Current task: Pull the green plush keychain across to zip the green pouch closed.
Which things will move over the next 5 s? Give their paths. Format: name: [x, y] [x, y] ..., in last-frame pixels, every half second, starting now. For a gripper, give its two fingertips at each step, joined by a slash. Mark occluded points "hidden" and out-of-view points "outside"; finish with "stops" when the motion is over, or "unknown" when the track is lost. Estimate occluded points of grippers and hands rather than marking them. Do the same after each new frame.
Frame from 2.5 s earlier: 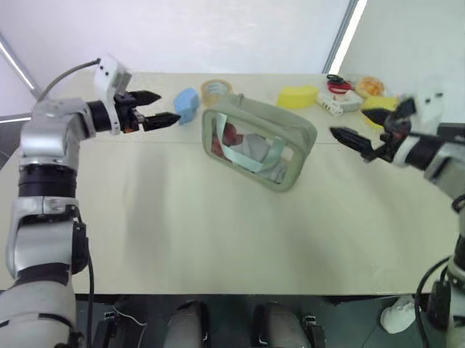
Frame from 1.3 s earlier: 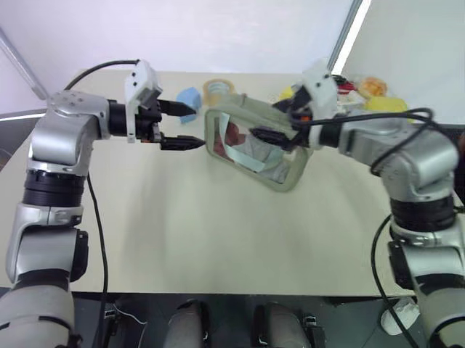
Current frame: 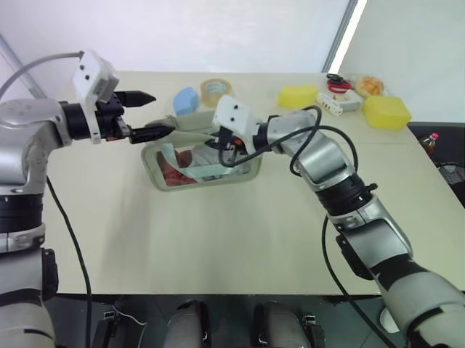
green pouch: [201, 150] [207, 152] [211, 148] [204, 152] [206, 154] [206, 164] [204, 170] [203, 171] [203, 160] [205, 151] [204, 153]
green plush keychain: hidden hidden hidden hidden hidden hidden [192, 141] [193, 140] [185, 102] [184, 106] [190, 119]
left gripper: [176, 128]/[156, 99] [181, 130]/[162, 102] [171, 124]/[152, 97] [154, 110]/[132, 85] [153, 107]/[130, 83] [173, 117]/[153, 94] [183, 143]/[174, 114] [184, 137]/[181, 124] [177, 99]/[175, 94] [174, 104]/[172, 98] [177, 127]/[175, 116]
right gripper: [203, 144]/[209, 134] [210, 150]/[214, 137] [254, 130]/[268, 107] [258, 156]/[268, 139] [248, 152]/[258, 144] [248, 175]/[256, 167] [248, 173]/[256, 165] [247, 171]/[255, 162] [246, 157]/[255, 150] [245, 148]/[254, 141] [242, 150]/[252, 143]

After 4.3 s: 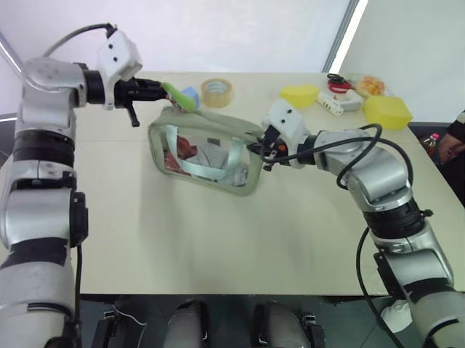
green pouch: [206, 150] [204, 153] [203, 152] [203, 152] [208, 153] [214, 154] [217, 154] stops
green plush keychain: [179, 97] [191, 119] [190, 119] [188, 119] [191, 120] [196, 123] [198, 122] [208, 117] [287, 133] [303, 159] [288, 172]
left gripper: [169, 94]/[167, 88] [182, 120]/[180, 114] [171, 138]/[166, 119] [160, 156]/[152, 125] [164, 152]/[158, 133] [168, 146]/[164, 140] [171, 146]/[168, 140] [172, 145]/[169, 140] [175, 145]/[171, 139] [176, 146]/[172, 140] [174, 150]/[166, 134]
right gripper: [246, 146]/[256, 139] [242, 150]/[252, 143] [242, 151]/[252, 144] [242, 152]/[252, 144] [250, 148]/[258, 137] [248, 132]/[256, 113] [199, 128]/[205, 111] [212, 120]/[217, 112] [293, 136]/[296, 130] [303, 165]/[306, 158] [295, 174]/[307, 156]

